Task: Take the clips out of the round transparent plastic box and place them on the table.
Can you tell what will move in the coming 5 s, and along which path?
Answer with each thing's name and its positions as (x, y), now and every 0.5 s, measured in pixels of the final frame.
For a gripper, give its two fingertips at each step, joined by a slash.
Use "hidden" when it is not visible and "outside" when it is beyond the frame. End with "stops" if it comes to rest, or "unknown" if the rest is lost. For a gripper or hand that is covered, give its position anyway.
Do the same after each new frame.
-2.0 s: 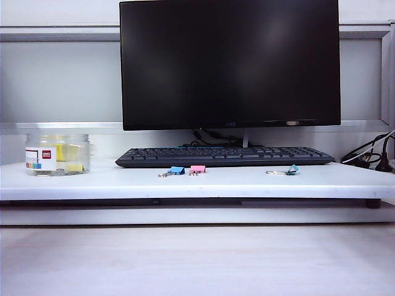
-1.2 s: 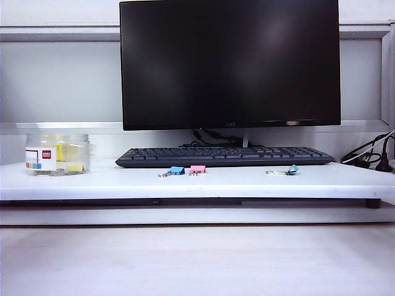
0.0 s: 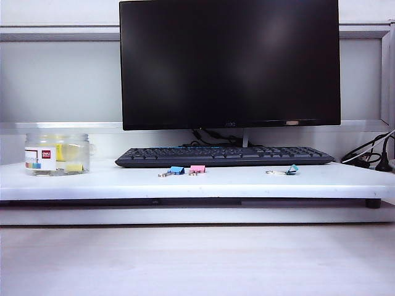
robot's left gripper: outside outside outside (32, 86)/(63, 67) (52, 109)/(78, 103) (48, 116)/(71, 114) (49, 125)/(71, 123) (54, 141)/(75, 140) (65, 140)/(85, 138) (57, 138)/(78, 135) (71, 146)/(86, 143)

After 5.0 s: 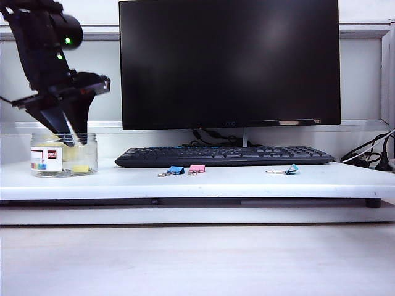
robot's left gripper: (71, 146)/(86, 143) (70, 166)/(86, 163) (71, 170)/(86, 167) (67, 173)/(82, 172) (69, 171)/(84, 171) (74, 173)/(83, 173) (79, 173)/(81, 173) (75, 172)/(77, 173) (84, 157)/(85, 157) (66, 160)/(68, 161) (56, 160)/(62, 162)

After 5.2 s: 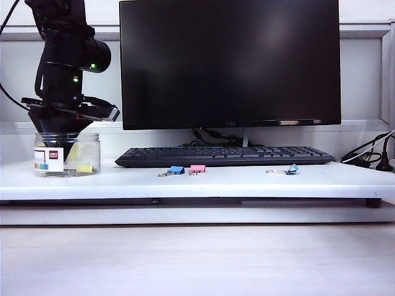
round transparent plastic box: (67, 155) (67, 155) (67, 155) (67, 155) (67, 155) (68, 155) (71, 155) (79, 155) (85, 155) (90, 155) (92, 154)
yellow binder clip: (85, 169) (85, 169) (85, 169) (85, 169) (85, 169) (85, 169) (88, 169) (96, 170) (98, 170) (97, 169) (98, 163)
robot's left gripper: (56, 160)/(62, 162) (65, 161)/(71, 163) (62, 161)/(69, 163) (57, 162)/(67, 164) (57, 164)/(68, 166) (58, 164)/(68, 166) (67, 166)/(76, 167) (91, 165)/(100, 164) (95, 176)/(104, 175) (102, 175)/(103, 175) (105, 163)/(106, 163)
robot's right gripper: outside outside outside outside outside outside/(332, 22) (241, 16)/(249, 48) stops

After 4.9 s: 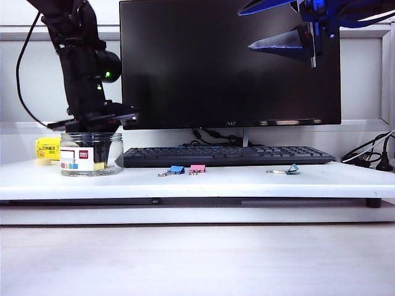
yellow binder clip: (98, 166) (96, 148) (97, 117) (135, 106) (172, 131) (204, 158) (222, 172) stops
robot's left gripper: (103, 170)/(105, 170) (102, 155)/(103, 155) (100, 120)/(101, 120) (140, 108)/(141, 108) (181, 135)/(182, 134) (208, 160)/(209, 160) (226, 174)/(231, 172) (195, 124)/(201, 123) (110, 102)/(117, 101) (99, 112)/(107, 112) (91, 121)/(98, 121)
robot's right gripper: (241, 14)/(249, 45) (239, 22)/(248, 53) (239, 26)/(247, 56) (225, 3)/(231, 37) outside/(228, 32) outside/(228, 32) outside/(228, 32) outside/(227, 30) outside/(228, 30) outside/(228, 30) (220, 10)/(227, 51)

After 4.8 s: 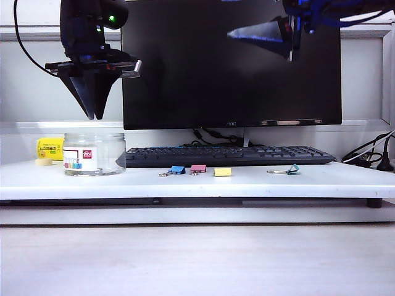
robot's left gripper: (92, 120)/(99, 120) (83, 133)/(90, 133) (77, 143)/(83, 144) (86, 141)/(92, 142) (89, 156)/(95, 157) (91, 158)/(97, 159) (92, 167)/(98, 168) (96, 171)/(102, 173) (102, 173)/(103, 173) (99, 165)/(100, 165) (102, 132)/(103, 132)
robot's right gripper: outside/(228, 33) (218, 3)/(224, 47) (222, 25)/(240, 51) (184, 37)/(204, 64) (177, 35)/(197, 63) stops

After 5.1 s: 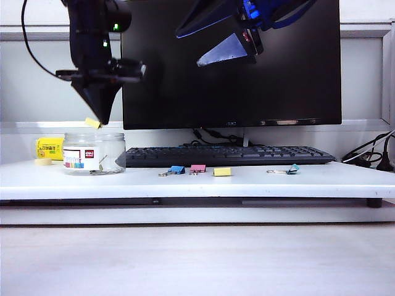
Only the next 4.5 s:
yellow binder clip: (94, 123) (127, 114) (140, 132) (146, 160) (144, 170) stops
robot's left gripper: (106, 124)/(106, 124) (152, 111)/(152, 111) (148, 143)/(148, 143) (161, 159)/(161, 159) (160, 160)/(164, 160) (151, 117)/(155, 117) (102, 112)/(106, 112) (96, 133)/(99, 134) (100, 137)/(104, 138) (103, 147)/(107, 147)
robot's right gripper: (177, 35)/(197, 62) (178, 36)/(198, 64) (189, 54)/(210, 76) stops

